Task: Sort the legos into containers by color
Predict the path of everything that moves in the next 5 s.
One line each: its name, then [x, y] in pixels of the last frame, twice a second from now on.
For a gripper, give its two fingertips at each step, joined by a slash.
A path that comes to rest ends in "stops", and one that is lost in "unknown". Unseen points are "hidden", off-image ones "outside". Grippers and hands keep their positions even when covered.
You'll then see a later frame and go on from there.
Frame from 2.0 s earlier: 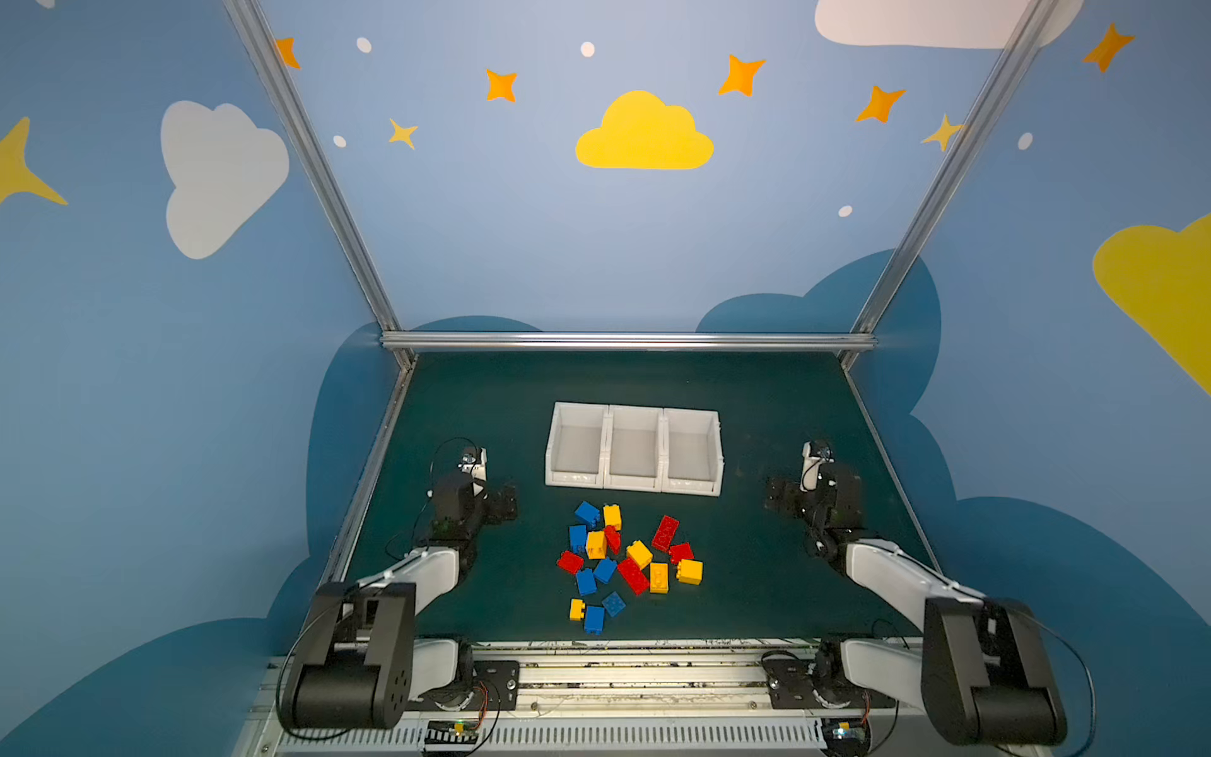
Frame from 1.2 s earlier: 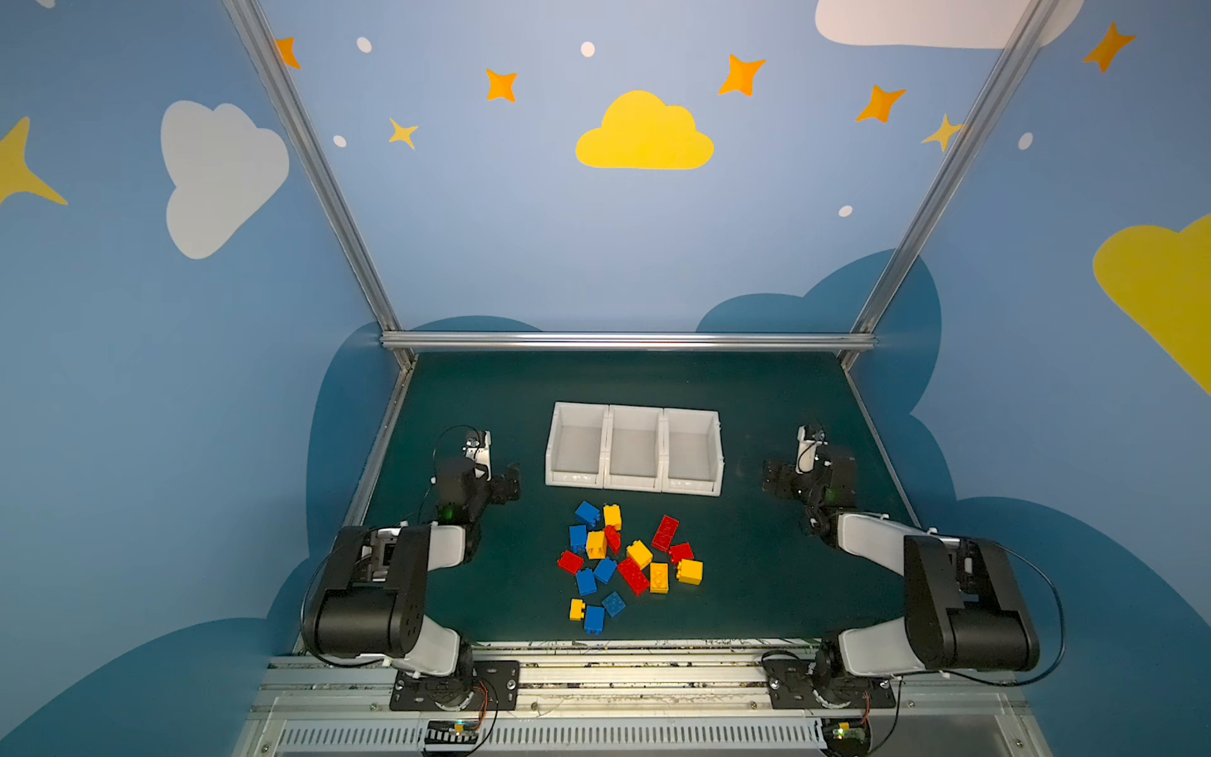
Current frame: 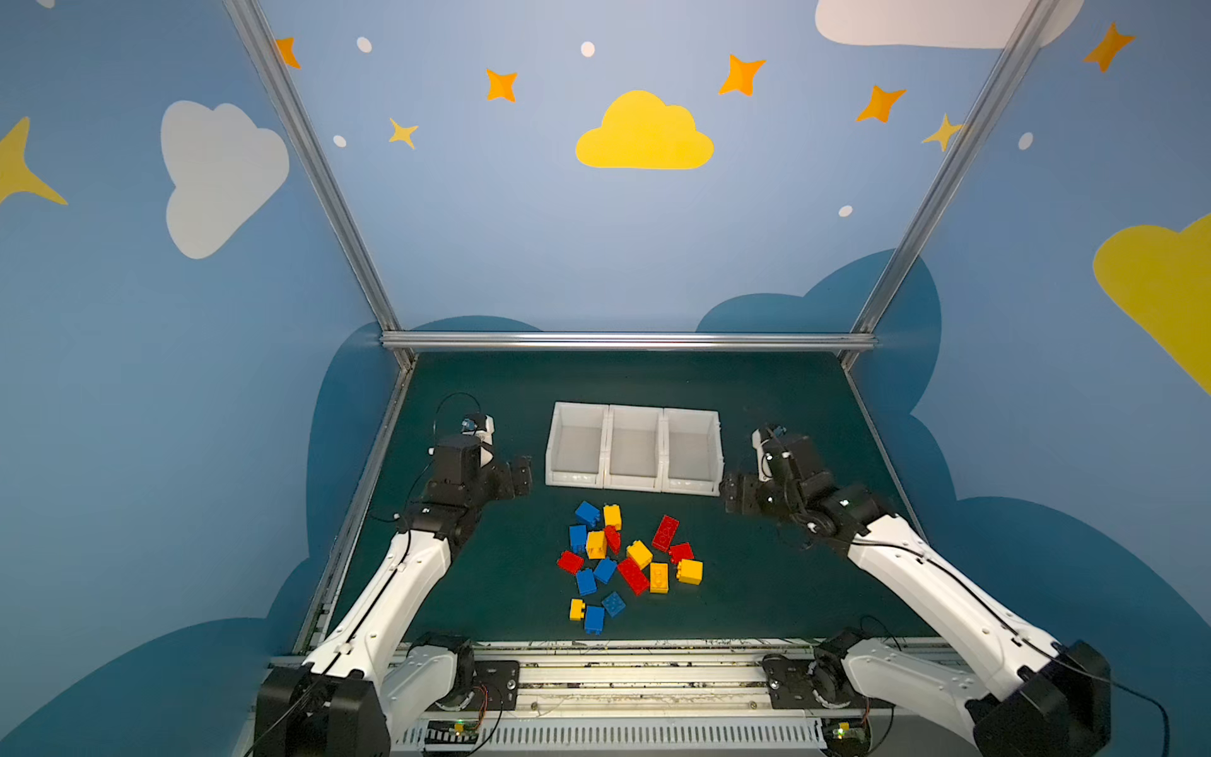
yellow lego brick: [689, 572] [689, 572] [689, 572] [689, 572] [692, 573] [696, 568] hidden [691, 449] [698, 458] stops
left gripper: [532, 460]/[528, 494] [545, 490]/[543, 524] [549, 498]/[547, 531] [549, 500]/[547, 534] [549, 500]/[548, 534] [549, 499]/[549, 532] [549, 498]/[549, 532] [554, 502]/[552, 536] [562, 505]/[560, 539] [590, 500]/[587, 532] [619, 503]/[612, 532]
right gripper: [725, 475]/[725, 511] [688, 535]/[691, 568] [676, 543]/[682, 573] [678, 550]/[686, 575] [682, 555]/[689, 575] [686, 536]/[693, 556] [683, 435]/[687, 461] [679, 430]/[685, 452] [677, 424]/[683, 452] [717, 445]/[719, 479] [727, 465]/[728, 498]

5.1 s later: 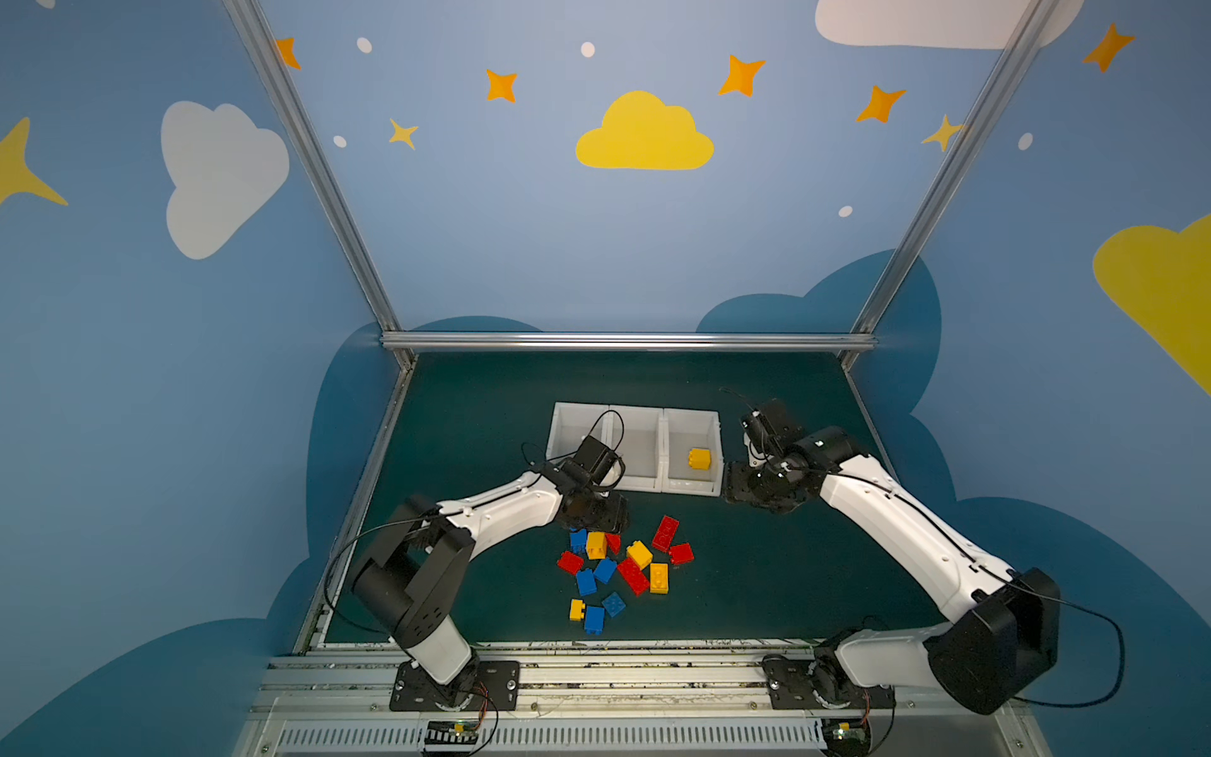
small red lego brick: [611, 539] [611, 539] [612, 540] [613, 543] hidden hidden hidden hidden [632, 460] stops
left gripper: [624, 503]/[617, 532] [638, 500]/[626, 530] [634, 514]/[620, 540] [633, 529]/[616, 552] [628, 531]/[615, 550] [638, 507]/[626, 528] [654, 463]/[642, 487] [652, 444]/[640, 469] [644, 447]/[631, 477] [609, 495]/[597, 524] [605, 507]/[592, 533]
right gripper: [729, 469]/[730, 502] [723, 469]/[725, 502] [718, 466]/[719, 500] [715, 466]/[717, 500] [715, 467]/[717, 502] [715, 467]/[717, 502] [718, 468]/[720, 502] [723, 471]/[725, 505] [724, 475]/[726, 509] [713, 474]/[715, 510] [694, 479]/[696, 513]

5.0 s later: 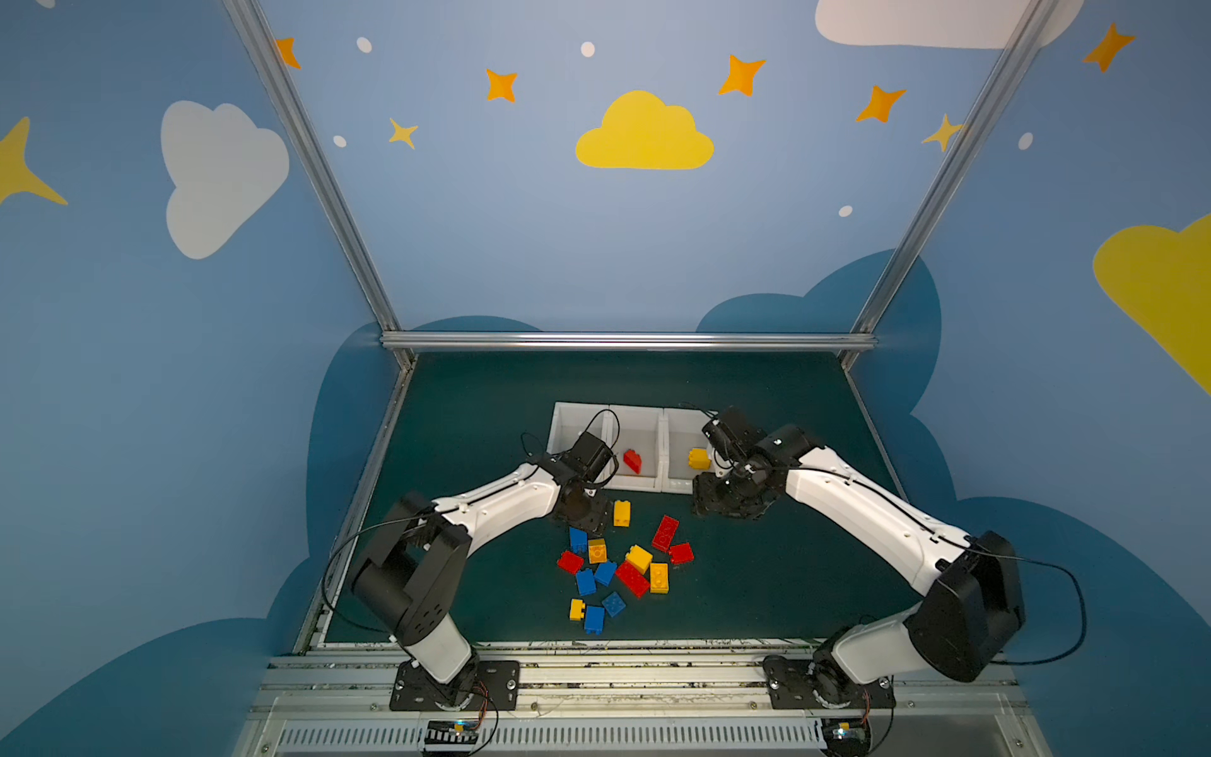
blue lego brick: hidden hidden [583, 515] [585, 513] hidden [579, 462] stops
long red lego brick: [664, 532] [664, 532] [664, 532] [664, 532] [664, 532] [664, 532] [664, 532] [664, 532] [663, 531] [657, 527] [652, 507]
left gripper: [605, 507]/[592, 534] [605, 506]/[592, 529] [606, 505]/[593, 524] [606, 491]/[595, 512] [595, 433]/[585, 458] [598, 434]/[587, 463] [586, 454]/[578, 485] [574, 475]/[568, 507] [563, 493]/[560, 527] [560, 498]/[558, 533] [558, 502]/[556, 538]
right gripper: [694, 479]/[696, 513] [692, 477]/[694, 511] [691, 475]/[693, 509] [693, 475]/[695, 509] [697, 477]/[699, 512] [700, 482]/[702, 517] [683, 490]/[686, 522] [666, 498]/[670, 527] [650, 505]/[656, 531] [643, 503]/[649, 527] [637, 485]/[644, 508]

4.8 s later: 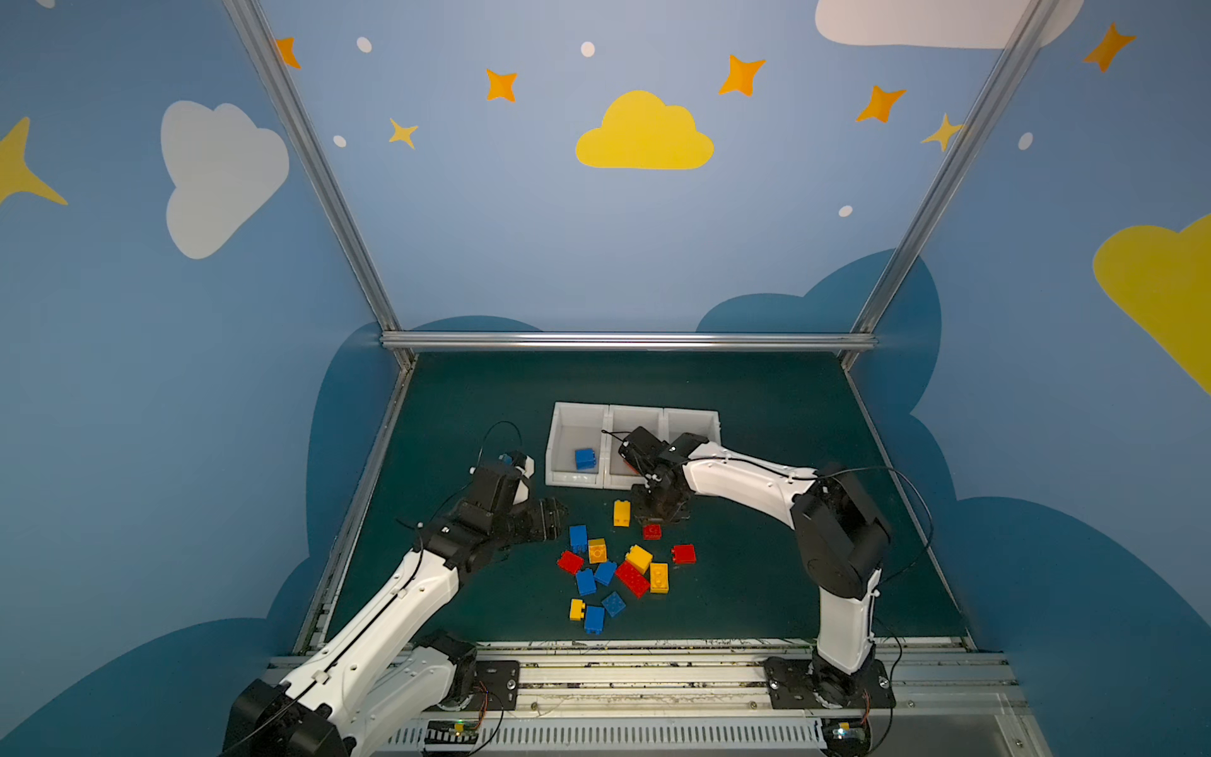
long red lego brick: [653, 524] [652, 474] [646, 455] [640, 464] [640, 464] [640, 464] [640, 464] [640, 464] [640, 464] hidden [640, 464]
yellow lego brick: [596, 551] [596, 551] [596, 551] [596, 551] [596, 551] hidden hidden hidden hidden [668, 464] hidden
left gripper: [558, 502]/[556, 537] [557, 504]/[555, 540] [561, 507]/[559, 543] [571, 515]/[567, 551] [592, 532]/[585, 566] [605, 534]/[595, 565] [614, 538]/[601, 565] [614, 542]/[600, 565] [624, 523]/[613, 546] [675, 462]/[666, 486] [708, 445]/[696, 466]
right gripper: [638, 502]/[645, 524] [635, 453]/[643, 476] [631, 424]/[638, 450] [631, 415]/[636, 446] [657, 433]/[660, 469] [687, 464]/[690, 500] [704, 482]/[706, 518] [703, 481]/[705, 518] [713, 478]/[715, 516] [744, 484]/[744, 522] [764, 503]/[764, 541]

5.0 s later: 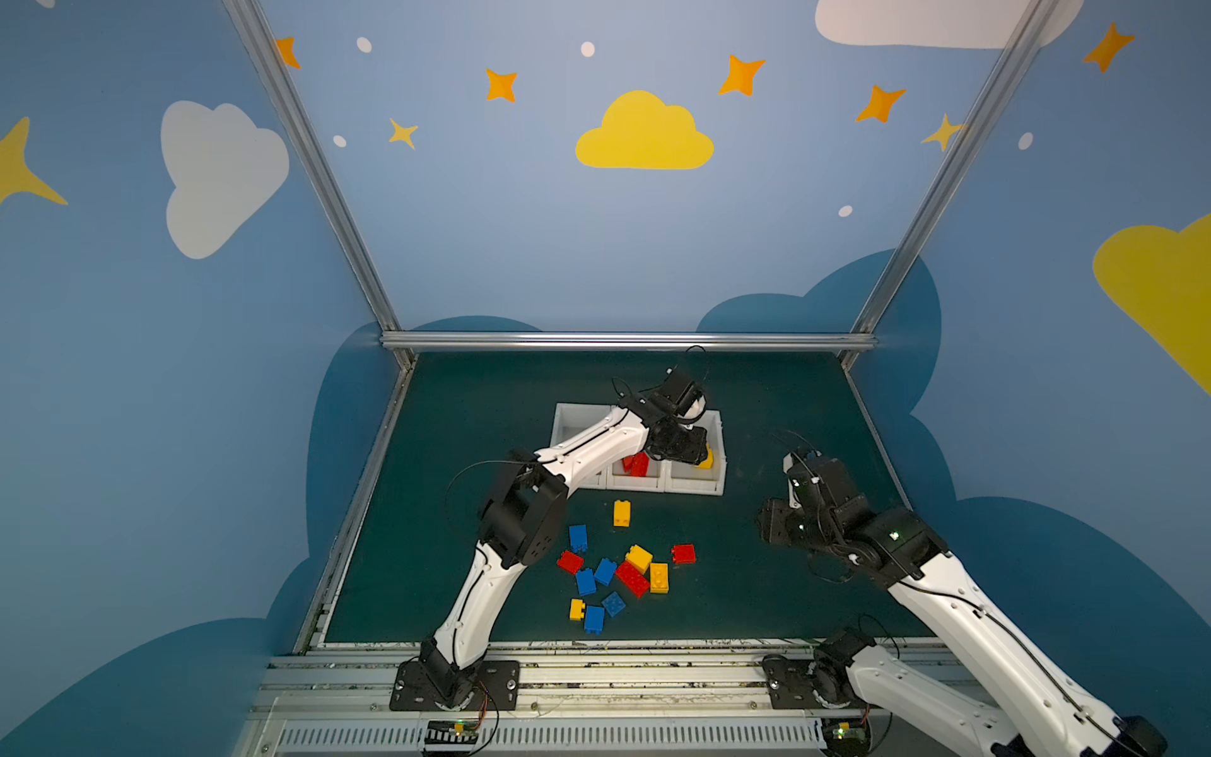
yellow lego brick: [621, 513] [621, 513] [621, 513] [621, 513] [621, 513] [621, 513] [625, 514] hidden hidden [683, 464] [687, 465]
left gripper: [708, 445]/[696, 466] [706, 441]/[694, 469] [683, 440]/[672, 471] [633, 454]/[624, 487] [567, 491]/[562, 526] [548, 515]/[544, 553] [547, 517]/[543, 555] [547, 517]/[543, 555] [547, 518]/[544, 555] [549, 519]/[546, 555] [560, 518]/[556, 555]
right gripper: [764, 503]/[764, 541] [761, 509]/[763, 547] [735, 504]/[737, 541] [689, 495]/[692, 531] [627, 486]/[634, 518] [605, 490]/[612, 517] [610, 497]/[618, 520] [667, 440]/[673, 466] [680, 428]/[685, 456] [682, 428]/[686, 458] [693, 432]/[696, 465]

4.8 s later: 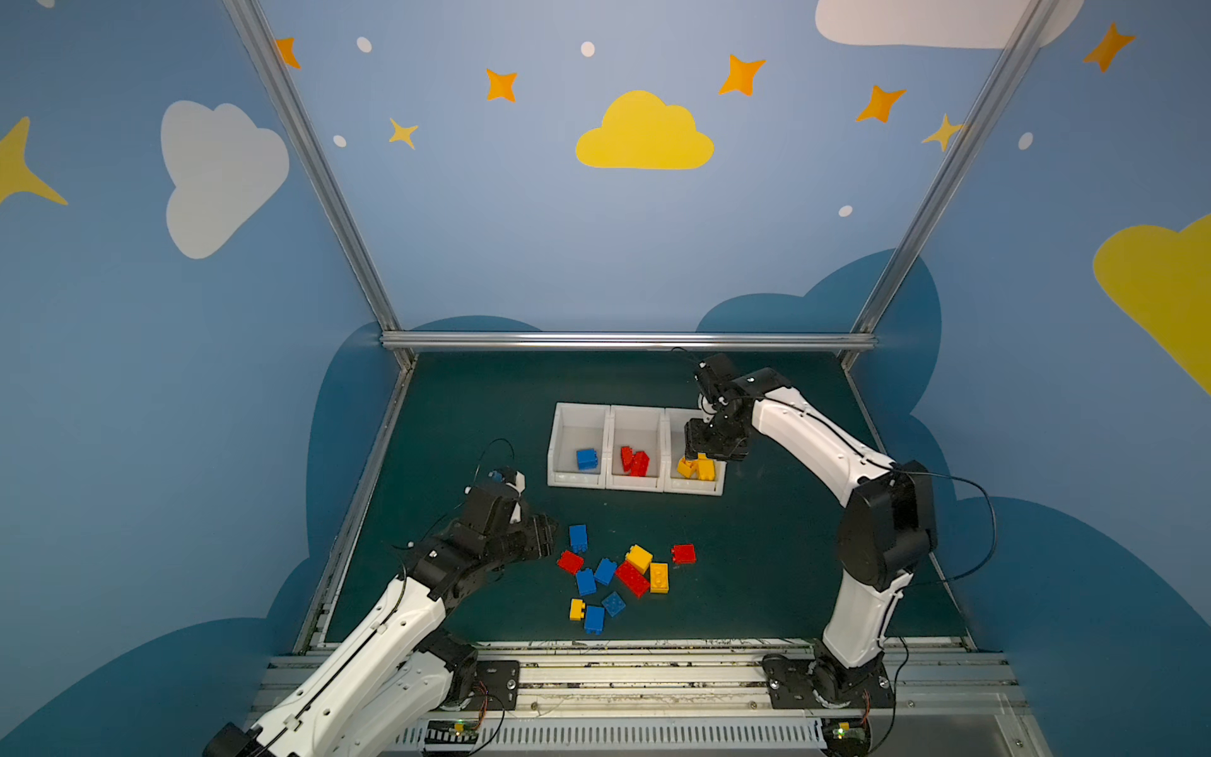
blue lego brick: [577, 537] [577, 537] [577, 537] [582, 540] hidden hidden [581, 452] stops
left gripper: [552, 519]/[549, 556] [572, 518]/[566, 553] [592, 517]/[583, 549] [595, 525]/[583, 548] [593, 474]/[584, 498] [590, 426]/[582, 452] [587, 424]/[579, 453] [580, 427]/[574, 460] [567, 460]/[562, 494] [558, 496]/[554, 531] [553, 511]/[549, 547]
right gripper: [687, 426]/[691, 458] [701, 442]/[704, 475] [715, 458]/[717, 492] [725, 464]/[727, 498] [728, 466]/[730, 500] [730, 466]/[732, 500] [732, 466]/[734, 500] [735, 466]/[737, 500] [713, 482]/[716, 517] [666, 515]/[672, 549] [625, 546]/[636, 578]

